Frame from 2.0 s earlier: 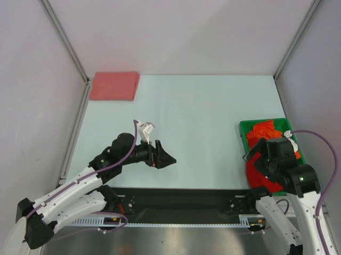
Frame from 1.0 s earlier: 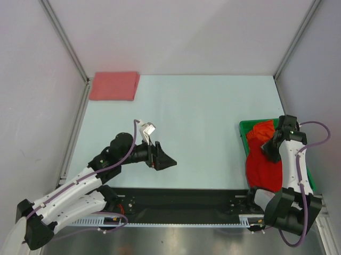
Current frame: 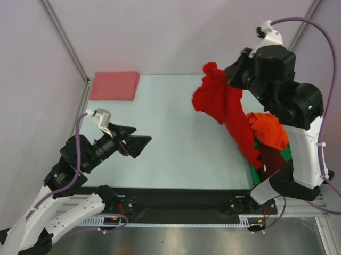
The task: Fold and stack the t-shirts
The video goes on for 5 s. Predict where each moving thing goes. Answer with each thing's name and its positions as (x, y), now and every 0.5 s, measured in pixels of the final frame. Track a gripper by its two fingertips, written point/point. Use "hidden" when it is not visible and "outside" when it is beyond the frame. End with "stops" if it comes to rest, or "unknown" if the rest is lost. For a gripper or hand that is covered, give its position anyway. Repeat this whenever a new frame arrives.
red t-shirt: (228, 109) (199, 126) (169, 143) (159, 149) (159, 149) (160, 147) (170, 132) (201, 122) (222, 117) (193, 131) (197, 100)
robot's left gripper: (137, 128)/(151, 135) (102, 124)/(118, 128) (140, 129)/(156, 134) (152, 152)/(165, 154) (146, 146)/(159, 146) (158, 137)/(158, 137) (165, 92)/(165, 92) (206, 46)/(206, 46) (211, 41)/(211, 41) (165, 75)/(165, 75) (161, 28)/(161, 28)
robot's right gripper: (228, 70)/(228, 70) (183, 84)/(183, 84) (208, 135)/(221, 136) (185, 151)/(197, 150) (172, 158)/(184, 157) (179, 154)/(179, 154) (211, 121)/(211, 121) (254, 101)/(254, 101) (241, 110)/(241, 110) (169, 144)/(169, 144) (239, 88)/(239, 88)

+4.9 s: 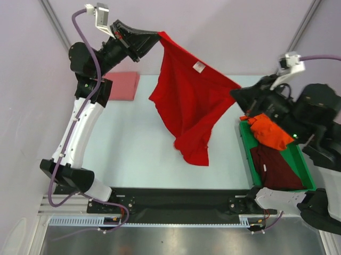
red t-shirt: (192, 97) (232, 124) (246, 156) (181, 151) (168, 155) (167, 155) (166, 154) (173, 140) (176, 133) stops
robot's left gripper: (159, 32)/(159, 32) outside (141, 56)/(141, 56) (78, 100)/(87, 102) (132, 138)/(141, 136) (145, 162)/(155, 159) (142, 164)/(151, 160) (137, 161)/(146, 156) (137, 162)/(147, 158) (140, 170)/(150, 167) (142, 195)/(149, 193)
robot's right gripper: (233, 90)/(233, 90) (289, 86)/(289, 86) (252, 92)/(252, 92) (136, 96)/(147, 86) (176, 131)/(190, 127) (213, 157)/(226, 161) (220, 146)/(220, 146) (224, 86)/(224, 86) (225, 63)/(225, 63) (222, 71)/(233, 73) (213, 123)/(224, 124)

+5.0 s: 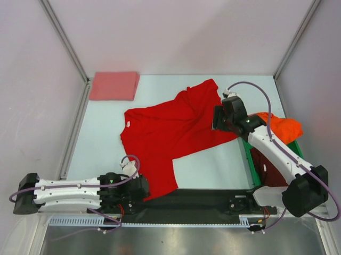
red t-shirt: (175, 133) (175, 133) (175, 133) (174, 127) (173, 124) (171, 125) stops
robot's left gripper: (142, 196)/(149, 194) (142, 198)/(147, 195) (144, 193)/(144, 193) (132, 167)/(132, 167) (100, 144)/(100, 144) stops
robot's right gripper: (213, 125)/(224, 126) (211, 127)/(222, 128) (214, 130)/(225, 131) (216, 137)/(227, 138) (216, 144)/(225, 145) (213, 157)/(221, 158) (214, 152)/(218, 153) (214, 155)/(221, 157) (213, 152)/(218, 154) (214, 155)/(219, 156) (218, 157)/(218, 157)

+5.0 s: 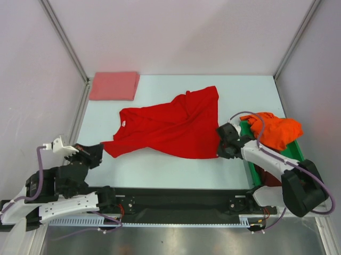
red t-shirt: (172, 126) (150, 120) (154, 120) (152, 136) (148, 145) (147, 159) (155, 140) (150, 104) (154, 147) (177, 164) (184, 156)
robot's left gripper: (102, 143)/(102, 143) (71, 102)/(71, 102) outside outside outside outside (45, 44)/(45, 44) (12, 51)/(12, 51) outside (143, 62)/(143, 62) (139, 87)/(139, 87)
robot's right gripper: (220, 154)/(220, 154) (243, 82)/(243, 82) (286, 48)/(286, 48) (290, 67)/(290, 67) (318, 98)/(318, 98) (313, 96)/(313, 96) (252, 63)/(252, 63) (288, 66)/(288, 66) (321, 91)/(321, 91) (231, 91)/(231, 91) (222, 98)/(222, 98)

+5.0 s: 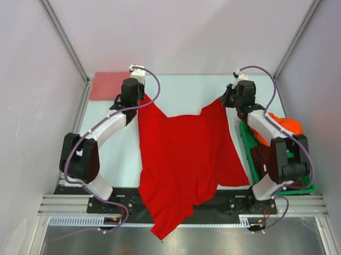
red t-shirt: (184, 156) (176, 113) (158, 93) (136, 129) (177, 139) (188, 133) (184, 127) (183, 125) (178, 124) stops
robot's left gripper: (138, 87)/(138, 87) (117, 48)/(117, 48) (28, 7)/(28, 7) outside (69, 7)/(69, 7) (128, 77)/(128, 77) (120, 72)/(120, 72) (125, 66)/(125, 66) (114, 64)/(114, 64) (118, 65)/(118, 65) (116, 68)/(116, 68)
robot's right gripper: (221, 98)/(221, 98) (236, 76)/(236, 76) (278, 30)/(278, 30) (310, 51)/(310, 51) (254, 35)/(254, 35) (217, 80)/(217, 80) (208, 71)/(208, 71) (210, 63)/(210, 63) stops

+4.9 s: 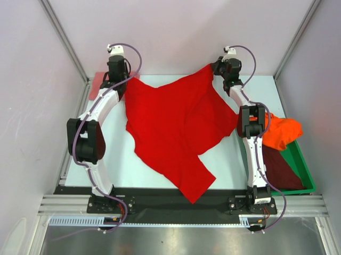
red t-shirt: (177, 124) (176, 121) (176, 115) (176, 117) (178, 120) (179, 125) (180, 128) stops
robot's left gripper: (120, 70)/(120, 70) (105, 69)/(105, 69) (105, 69)/(105, 69) (109, 69)/(109, 69) (123, 76)/(123, 76) (130, 99)/(130, 99) (134, 105)/(134, 105) (140, 118)/(140, 118) (140, 124)/(142, 123) (124, 117)/(136, 109) (115, 115)/(124, 107)
robot's right gripper: (212, 65)/(212, 65) (212, 63)/(212, 63) (214, 53)/(214, 53) (211, 57)/(211, 57) (216, 69)/(216, 69) (220, 70)/(220, 70) (223, 78)/(223, 78) (224, 85)/(224, 85) (224, 87)/(224, 87) (223, 86)/(233, 89) (213, 84)/(224, 86)

